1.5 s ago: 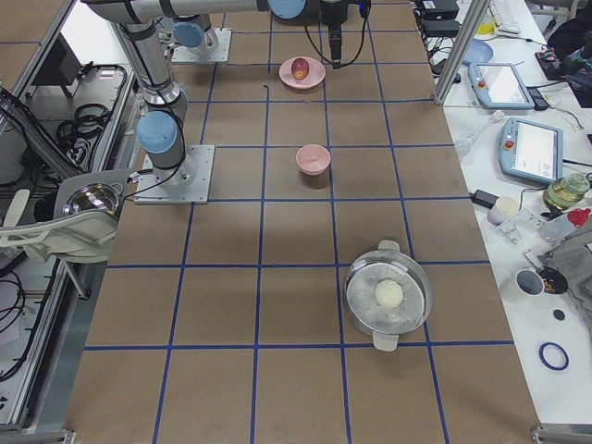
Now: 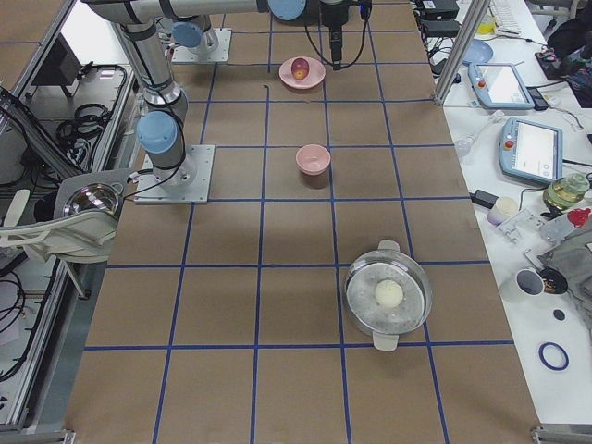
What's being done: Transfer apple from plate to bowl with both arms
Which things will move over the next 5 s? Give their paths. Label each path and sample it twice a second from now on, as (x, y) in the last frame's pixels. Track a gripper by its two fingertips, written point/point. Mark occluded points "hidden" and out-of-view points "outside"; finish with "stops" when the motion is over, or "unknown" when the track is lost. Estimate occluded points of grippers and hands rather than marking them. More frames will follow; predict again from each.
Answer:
pink bowl: (313, 159) (313, 159) (313, 159) (313, 159) (313, 159) (314, 149) (316, 130) (315, 116) (308, 115) (302, 114) (302, 114)
robot's left gripper: outside (319, 0)/(321, 12) (316, 21)/(318, 33) (310, 38)/(311, 51) (304, 50)/(304, 63) (303, 59)/(302, 71) (298, 63)/(297, 75) (303, 62)/(302, 74) (303, 60)/(303, 70) (307, 55)/(307, 65) (314, 56)/(316, 66)
robot's right gripper: (337, 52)/(337, 69) (333, 63)/(334, 81) (322, 105)/(324, 125) (315, 146)/(316, 165) (313, 162)/(314, 177) (313, 171)/(314, 172) (319, 154)/(318, 155) (314, 122)/(314, 123) (304, 120)/(304, 122) (319, 108)/(319, 122) (348, 84)/(347, 101)

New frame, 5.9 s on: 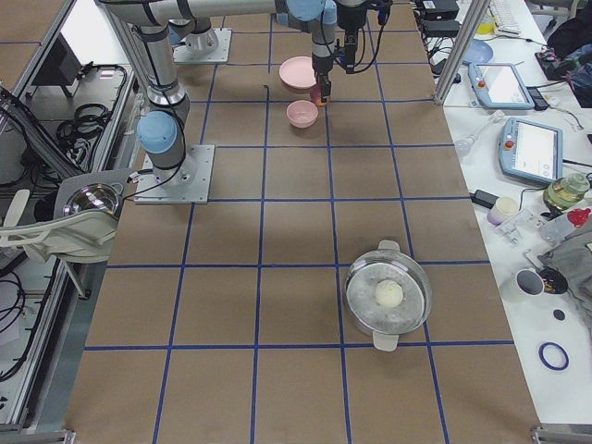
red apple: (318, 95) (312, 99) (305, 103) (301, 106) (300, 109) stops
robot's left gripper: (321, 89)/(325, 99) (312, 98)/(317, 108) (305, 97)/(310, 108) (303, 100)/(308, 111) (300, 105)/(305, 115) (299, 97)/(305, 112) (309, 82)/(316, 96) (318, 54)/(324, 67) (324, 15)/(324, 28) outside/(327, 3) outside
robot's right gripper: (352, 55)/(350, 73) (346, 49)/(344, 68) (344, 48)/(341, 68) (338, 49)/(335, 68) (330, 49)/(328, 69) stops

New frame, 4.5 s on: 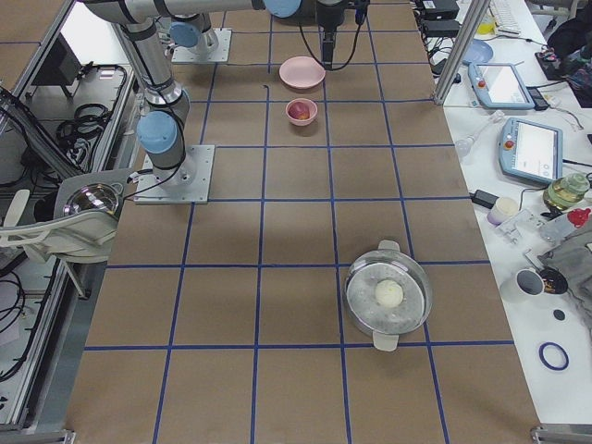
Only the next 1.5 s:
robot's left gripper: outside/(327, 3) outside outside outside

